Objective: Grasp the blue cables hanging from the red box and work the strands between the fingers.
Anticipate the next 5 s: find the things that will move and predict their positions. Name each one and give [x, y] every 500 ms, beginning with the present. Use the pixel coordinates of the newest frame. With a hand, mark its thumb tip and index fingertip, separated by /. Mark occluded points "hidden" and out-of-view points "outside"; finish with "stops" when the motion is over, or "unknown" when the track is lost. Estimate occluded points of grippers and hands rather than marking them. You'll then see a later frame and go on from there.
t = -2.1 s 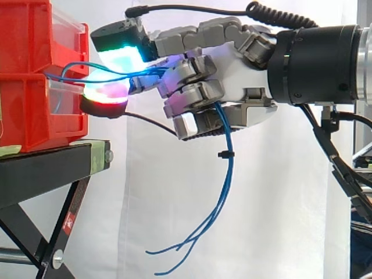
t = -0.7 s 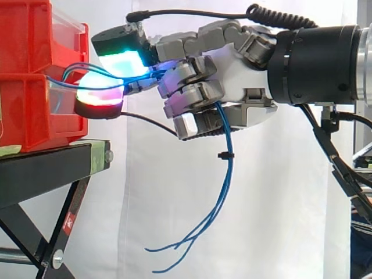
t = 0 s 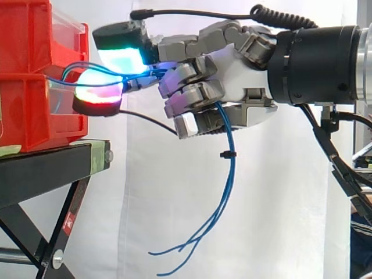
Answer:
blue cable bundle: [171, 147] [169, 147] [164, 146] [162, 147] [163, 147] stops
five-fingered robot hand: [118, 63]/[99, 82] [116, 66]/[99, 77] [114, 45]/[105, 72] [115, 47]/[106, 72] [116, 61]/[102, 79] [123, 81]/[98, 91] [123, 80]/[98, 91] [123, 80]/[99, 90] [123, 81]/[98, 91] [120, 73]/[96, 91] [119, 71]/[94, 89]

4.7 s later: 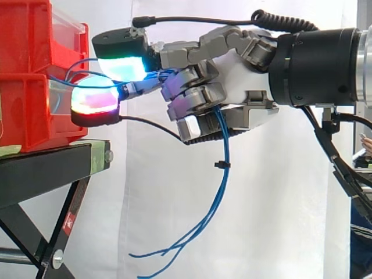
blue cable bundle: [164, 149] [165, 149] [166, 147] [166, 148] [166, 149] [166, 149] [167, 149] [169, 148] [169, 141] [166, 120] [173, 120]
five-fingered robot hand: [119, 70]/[95, 91] [119, 71]/[94, 88] [128, 83]/[102, 91] [127, 84]/[102, 92] [124, 79]/[104, 92] [124, 51]/[107, 92] [127, 34]/[112, 91] [131, 34]/[117, 88] [131, 38]/[121, 87] [120, 17]/[113, 63] [121, 13]/[116, 66]

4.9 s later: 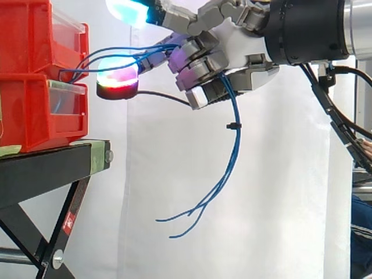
blue cable bundle: [173, 120] [173, 118] [172, 116] [171, 115] [171, 115] [172, 116] [174, 117] [173, 116] [169, 115] [166, 113] [166, 118]
five-fingered robot hand: [122, 12]/[117, 67] [118, 21]/[112, 62] [114, 30]/[107, 58] [110, 30]/[104, 53] [113, 33]/[105, 55] [116, 38]/[103, 57] [119, 43]/[98, 60] [116, 39]/[95, 59] [116, 36]/[91, 56] [116, 33]/[87, 52] [117, 37]/[86, 57]

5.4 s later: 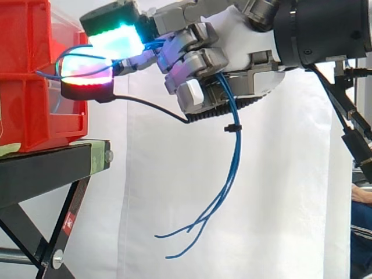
blue cable bundle: [167, 125] [168, 122] [175, 116] [182, 112] [192, 109] [204, 93] [202, 85] [196, 80] [194, 78] [193, 77] [191, 75]
five-fingered robot hand: [115, 44]/[86, 64] [125, 41]/[99, 59] [131, 19]/[115, 55] [145, 35]/[125, 52] [155, 42]/[130, 52] [169, 25]/[144, 29] [165, 11]/[146, 18] [161, 1]/[143, 7] [157, 0]/[139, 1] [156, 0]/[144, 0] [156, 0]/[148, 0]

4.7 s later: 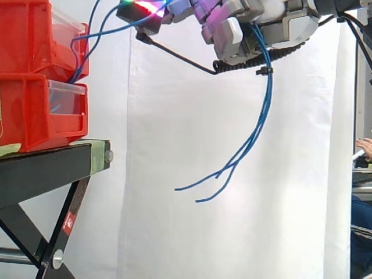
blue cable bundle: [192, 76] [190, 75] [191, 85] [190, 93] [188, 99] [195, 123] [199, 130] [204, 138] stops
five-fingered robot hand: [156, 0]/[146, 0] [157, 0]/[149, 0] [158, 0]/[148, 6] [156, 0]/[146, 10] [154, 0]/[144, 15] [157, 14]/[151, 42] [161, 25]/[155, 52] [165, 35]/[159, 62] [166, 38]/[160, 64] stops

